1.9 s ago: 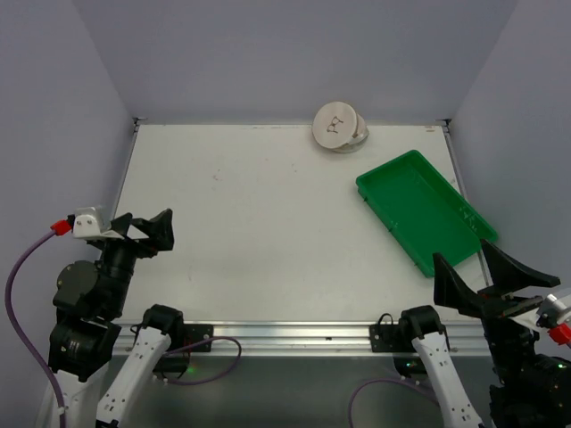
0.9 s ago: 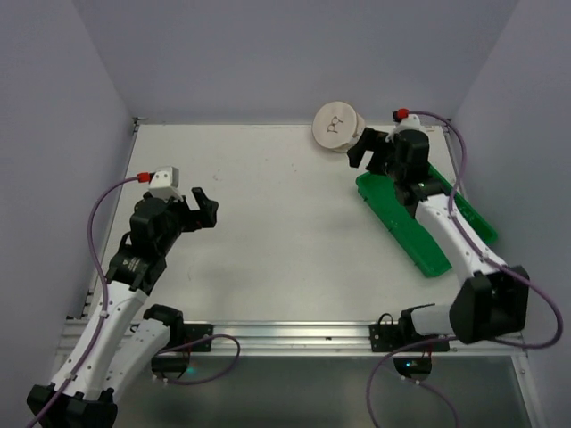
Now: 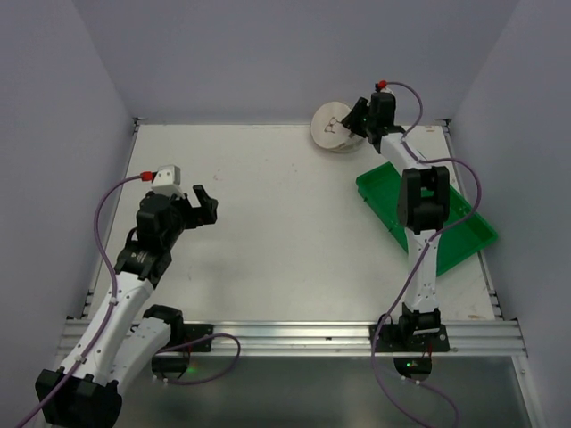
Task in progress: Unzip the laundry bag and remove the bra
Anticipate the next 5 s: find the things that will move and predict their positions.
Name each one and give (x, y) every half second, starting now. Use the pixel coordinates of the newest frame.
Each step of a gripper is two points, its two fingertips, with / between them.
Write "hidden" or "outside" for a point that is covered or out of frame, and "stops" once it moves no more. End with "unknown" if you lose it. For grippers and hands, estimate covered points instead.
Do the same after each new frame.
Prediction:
round white mesh laundry bag: (338, 128) (332, 142) (303, 215) (295, 233) (295, 234) (294, 237) (292, 237) stops
robot's left gripper: (185, 205)/(215, 201) (186, 205)/(216, 202) (199, 218)/(226, 215) (230, 241)/(253, 237) (258, 252)/(279, 247) (269, 249)/(279, 246) (273, 213)/(277, 213) (253, 204)/(280, 204) (242, 249)/(264, 242) (253, 252)/(270, 247) (261, 252)/(274, 248)
robot's right gripper: (343, 119)/(350, 122) (337, 126)/(337, 126) (305, 200)/(305, 200) (297, 233)/(319, 241) (308, 201)/(334, 199) (308, 228)/(319, 226) (301, 244)/(301, 244) (291, 243)/(309, 247) (306, 243)/(327, 241) (305, 254)/(324, 248) (303, 256)/(322, 248)

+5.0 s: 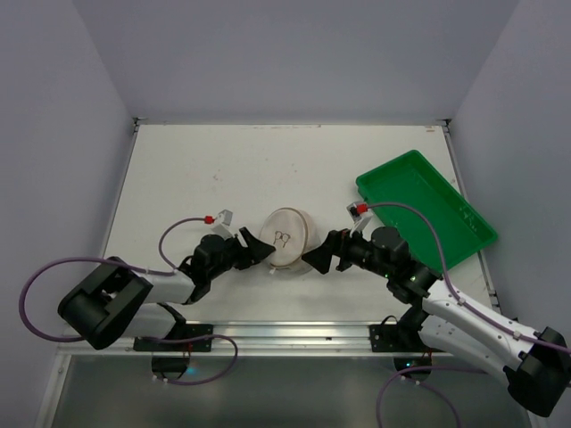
robot's left gripper: (261, 252)/(274, 248) (270, 238)/(272, 238) (273, 240)/(274, 240) (272, 244)/(272, 244) (272, 243)/(272, 243) (272, 243)/(273, 243) (269, 243)/(270, 243) (262, 228)/(263, 228) (246, 212)/(266, 209) (250, 247)/(269, 240) (267, 239)/(267, 239)
robot's right gripper: (303, 256)/(322, 248) (301, 257)/(320, 247) (283, 269)/(297, 261) (284, 262)/(289, 260) (283, 264)/(288, 262) (280, 263)/(283, 261) (285, 261)/(285, 261) (296, 264)/(296, 264) (271, 261)/(271, 261) (265, 259)/(265, 259) (274, 263)/(274, 263)

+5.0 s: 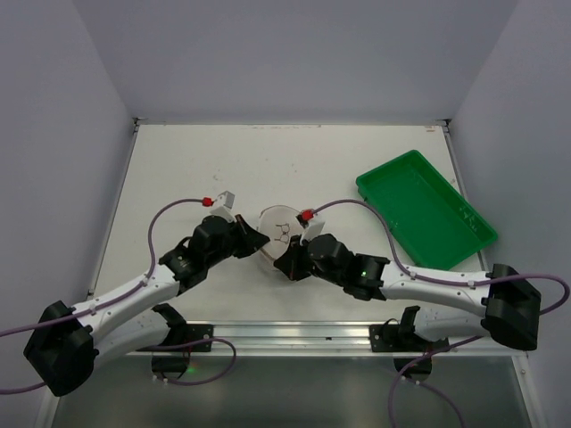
round white mesh laundry bag: (285, 239) (285, 235) (285, 235) (285, 235) (287, 234) (290, 228) (283, 230) (285, 237) (287, 229) (283, 231) (280, 240)
robot's left gripper: (267, 238)/(267, 238) (271, 225)/(271, 225) (249, 209)/(275, 210) (260, 241)/(271, 238) (271, 231)/(271, 231) (270, 217)/(272, 217) (242, 221)/(263, 220) (264, 236)/(264, 236) (267, 221)/(267, 221) (248, 213)/(270, 215) (256, 239)/(259, 238)
robot's right gripper: (275, 263)/(275, 263) (284, 264)/(284, 264) (273, 257)/(273, 257) (266, 256)/(266, 256) (280, 259)/(280, 259) (282, 261)/(282, 261) (263, 254)/(263, 254) (264, 253)/(264, 253) (279, 259)/(279, 259) (269, 261)/(269, 261) (256, 253)/(256, 253)

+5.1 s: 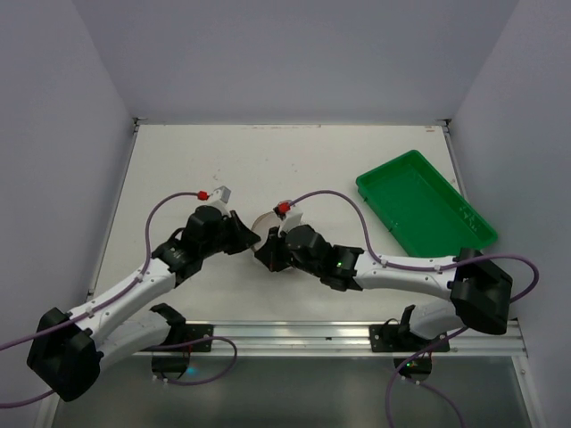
robot's left gripper: (258, 238)/(258, 238) (264, 224)/(264, 224) (257, 208)/(278, 210) (242, 230)/(259, 225) (256, 234)/(256, 234) (256, 230)/(256, 230) (261, 240)/(261, 240) (261, 262)/(283, 258) (223, 213)/(251, 207) (209, 213)/(237, 208) (216, 217)/(242, 213)
robot's right gripper: (256, 253)/(256, 253) (279, 263)/(279, 263) (273, 265)/(273, 265) (255, 249)/(255, 249) (265, 255)/(265, 255) (286, 264)/(286, 264) (298, 254)/(298, 254) (300, 251)/(316, 244) (277, 226)/(304, 214) (249, 230)/(274, 220) (260, 231)/(266, 229)

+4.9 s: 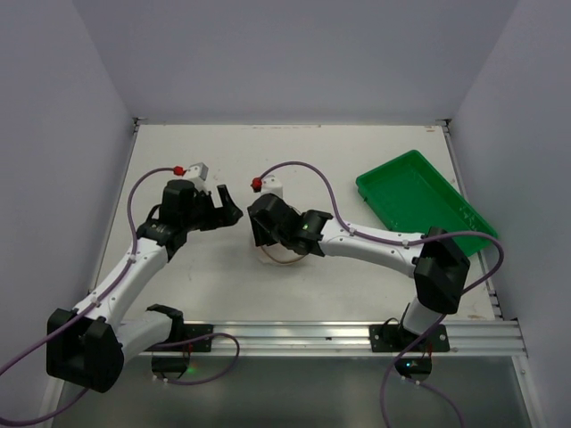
round white mesh laundry bag: (281, 235) (280, 236) (281, 238) (282, 242) (284, 247) (285, 249) (287, 242) (302, 246) (304, 240) stops
robot's left gripper: (215, 217)/(241, 213) (224, 219)/(248, 215) (242, 224)/(266, 223) (254, 227)/(260, 226) (259, 227)/(259, 227) (258, 235)/(258, 235) (257, 239)/(257, 239) stops
robot's right gripper: (256, 232)/(268, 228) (266, 231)/(266, 231) (283, 230)/(283, 230) (325, 252)/(325, 252) (279, 241)/(306, 237) (258, 239)/(282, 236) (295, 240)/(295, 240) (340, 258)/(355, 260) (323, 237)/(352, 237) (263, 238)/(288, 225) (259, 246)/(282, 230)

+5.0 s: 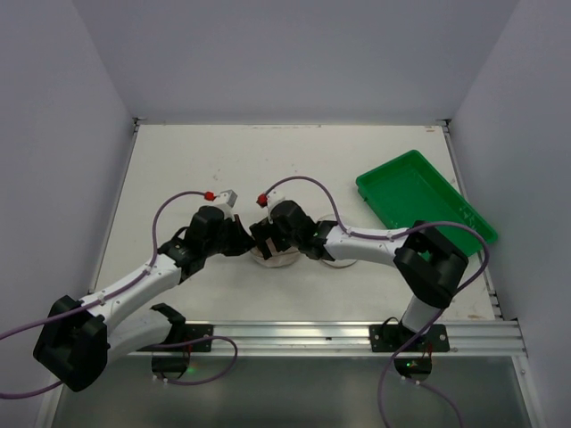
round white mesh laundry bag: (303, 240) (301, 244) (300, 256) (299, 266) (292, 257) (290, 252) (294, 243) (291, 248) (294, 258) stops
pink bra: (277, 243) (276, 244) (276, 247) (278, 246) (274, 232) (268, 223) (306, 190) (329, 166) (353, 152) (397, 165) (403, 190)
black garment: hidden (265, 250) (265, 252) hidden hidden (265, 257) (273, 244) (277, 245) (269, 252) stops
robot's right gripper: (259, 246)/(283, 230) (273, 237)/(276, 235) (276, 252)/(276, 252) (277, 247)/(277, 247) (275, 233)/(275, 233) (270, 212)/(271, 212) (327, 165)/(327, 165) (347, 141)/(347, 141) (373, 123)/(373, 123) (417, 142)/(417, 142) (411, 175)/(411, 175)

